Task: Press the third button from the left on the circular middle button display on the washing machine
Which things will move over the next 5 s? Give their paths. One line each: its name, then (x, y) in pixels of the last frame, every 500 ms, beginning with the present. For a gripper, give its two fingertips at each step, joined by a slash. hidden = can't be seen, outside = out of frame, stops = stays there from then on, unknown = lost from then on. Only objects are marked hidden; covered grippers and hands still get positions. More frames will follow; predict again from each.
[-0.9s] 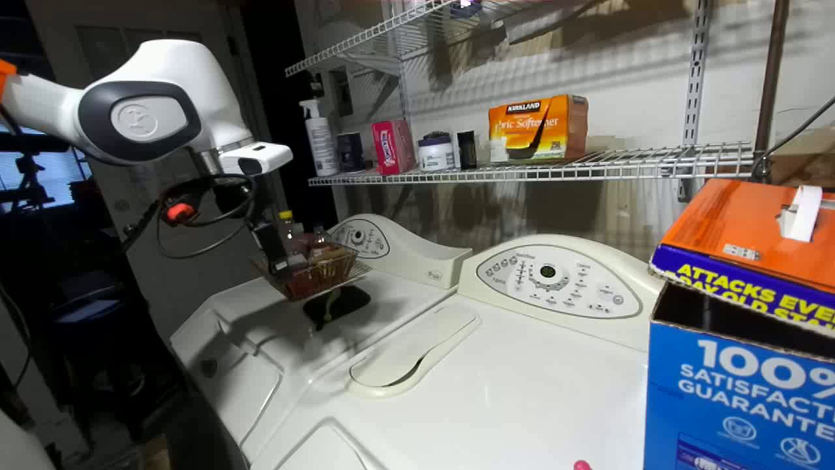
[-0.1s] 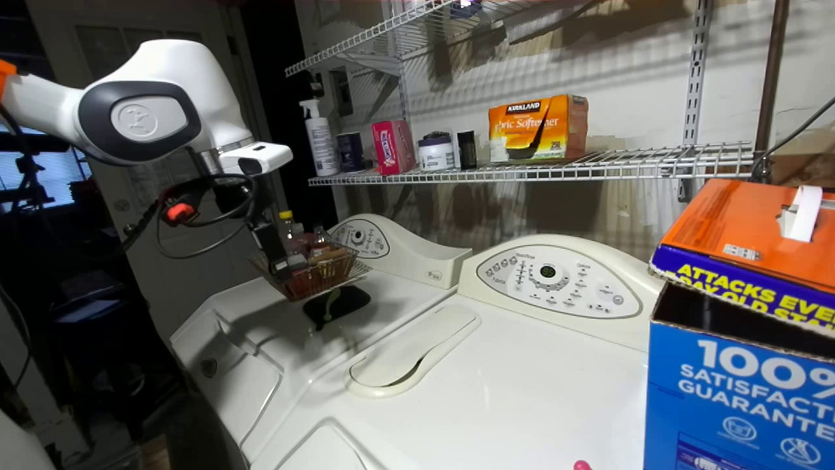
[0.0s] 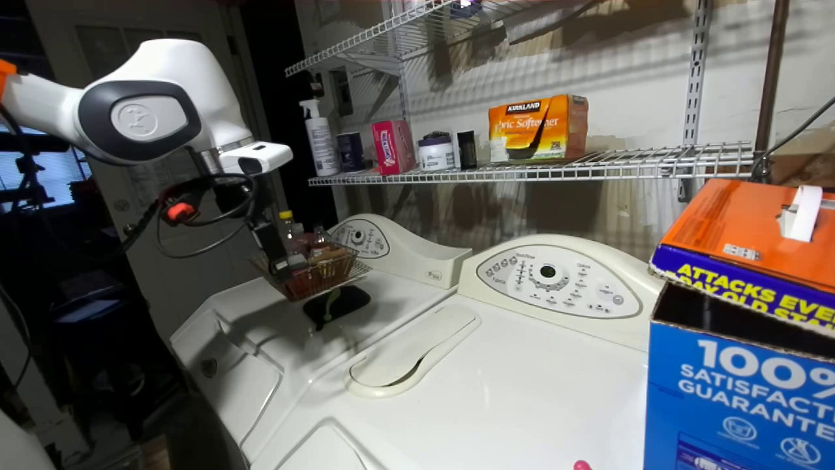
gripper: (289, 277)/(278, 260) (333, 258)/(316, 244) (403, 244)/(387, 238) (446, 243)/(444, 242) (479, 253)/(478, 253) (495, 263)/(495, 263) (495, 263)/(495, 263) (501, 269)/(501, 269) (511, 275)/(511, 275) (520, 279)/(520, 279) (529, 282)/(528, 282)

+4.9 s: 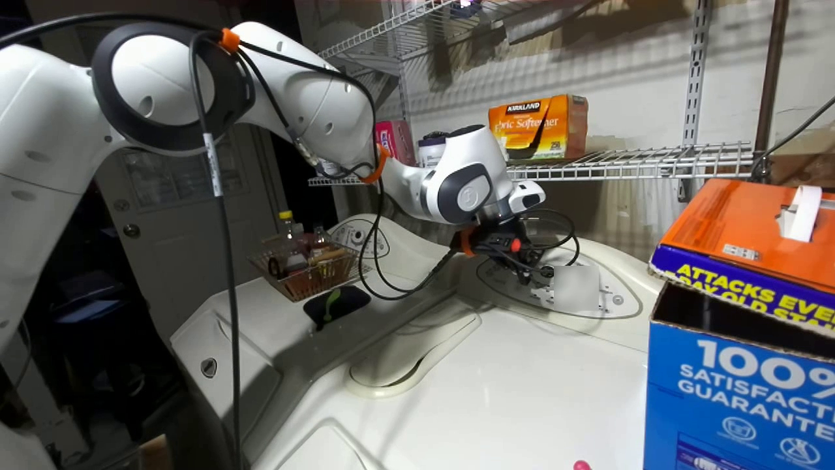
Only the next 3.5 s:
gripper: (527, 282)/(526, 282) (531, 282)/(531, 282) (531, 283)/(531, 283) (531, 283)/(531, 283) (531, 284)/(530, 283) (525, 294)/(522, 293) (490, 288)/(469, 286) (476, 263)/(444, 260)

